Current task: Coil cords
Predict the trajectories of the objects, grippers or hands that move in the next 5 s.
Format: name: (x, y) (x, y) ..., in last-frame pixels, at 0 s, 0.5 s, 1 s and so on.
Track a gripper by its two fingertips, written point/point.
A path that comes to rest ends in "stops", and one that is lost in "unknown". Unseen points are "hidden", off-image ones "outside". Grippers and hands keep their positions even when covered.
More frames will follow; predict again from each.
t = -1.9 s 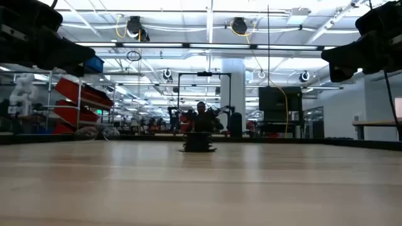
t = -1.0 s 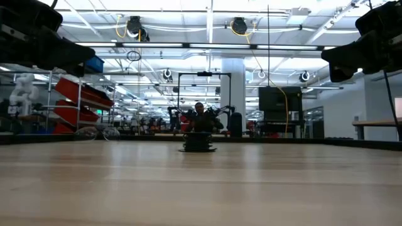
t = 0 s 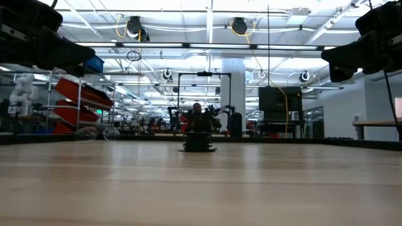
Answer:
right gripper: (332, 80)/(322, 55) (332, 80)/(322, 55) (332, 80)/(322, 55) (332, 80)/(322, 55) (332, 80)/(322, 55) (332, 80)/(322, 55) (332, 80)/(322, 55) (332, 80)/(322, 55) (332, 80)/(322, 55) (333, 82)/(322, 54) (334, 47)/(323, 14)

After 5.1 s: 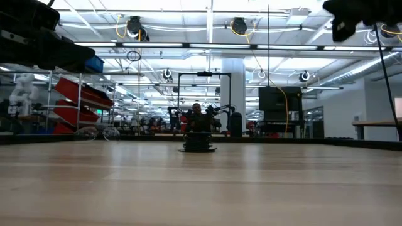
left gripper: (85, 70)/(94, 53) (86, 70)/(95, 53) (96, 43)/(102, 37) (126, 38)/(130, 34) (155, 55)/(157, 51) (159, 99)/(166, 92) (168, 111)/(175, 99) (175, 123)/(184, 107) (178, 133)/(192, 116) (177, 143)/(190, 120) (184, 141)/(192, 120)
right gripper: (334, 40)/(323, 6) outside (283, 30)/(280, 26) (270, 60)/(267, 56) (263, 85)/(260, 81) (255, 85)/(252, 80) (248, 80)/(246, 75) (242, 78)/(239, 73) (238, 85)/(235, 80) stops

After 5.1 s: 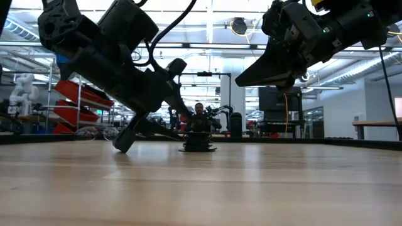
black cord spool: (198, 142) (199, 141) (202, 140) (206, 135) (209, 128) (213, 122) (218, 117) (222, 113) (227, 109) (230, 106) (233, 104)
left gripper: (185, 140)/(193, 120) (187, 138)/(194, 124) (190, 134)/(194, 127) (194, 127)/(196, 123) (198, 119)/(200, 115) (202, 112)/(204, 107) (205, 107)/(207, 102) (209, 103)/(210, 98) (212, 99)/(214, 94) (215, 96)/(216, 91) (217, 94)/(218, 89)
right gripper: (239, 85)/(236, 80) (239, 87)/(237, 82) (239, 87)/(237, 82) (240, 85)/(237, 80) (241, 82)/(238, 77) (242, 80)/(239, 75) (244, 85)/(241, 80) (244, 87)/(242, 82) (245, 89)/(243, 84) (246, 88)/(244, 83) (249, 83)/(246, 79)

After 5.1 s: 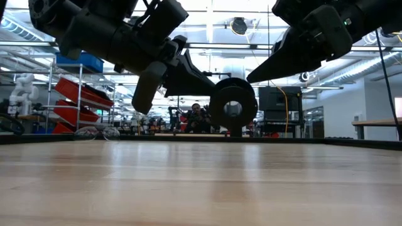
black cord spool: (233, 104) (236, 102) (239, 97) (240, 94) (231, 80) (227, 68) (228, 65) (227, 64) (229, 65) (230, 65) (226, 57)
left gripper: (217, 94)/(219, 89) (220, 92)/(222, 87) (223, 87)/(225, 82) (217, 71)/(219, 66) (206, 47)/(207, 41) (205, 37)/(205, 29) (208, 39)/(208, 30) (212, 46)/(213, 37) (217, 57)/(218, 48) (217, 55)/(218, 49) (213, 47)/(214, 42)
right gripper: (250, 82)/(247, 78) (251, 87)/(249, 82) (253, 87)/(250, 83) (253, 87)/(251, 82) (246, 74)/(243, 69) (242, 64)/(240, 59) (244, 61)/(242, 56) (244, 61)/(242, 55) (245, 61)/(243, 55) (245, 61)/(244, 54) (253, 53)/(252, 44)

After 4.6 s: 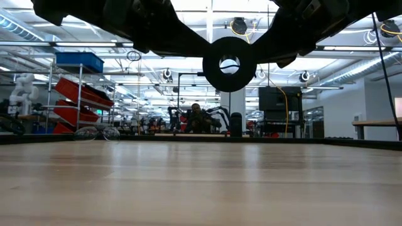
black cord spool: (230, 65) (226, 55) (221, 46) (197, 8) (194, 5) (193, 2) (195, 0) hidden hidden hidden hidden
left gripper: (217, 55)/(218, 50) (212, 45)/(213, 40) (207, 35)/(208, 30) outside outside outside outside outside outside outside outside
right gripper: (246, 61)/(244, 54) (255, 51)/(254, 42) (264, 40)/(264, 30) (262, 46)/(262, 36) (252, 23)/(252, 16) (244, 4)/(244, 0) outside outside outside outside outside

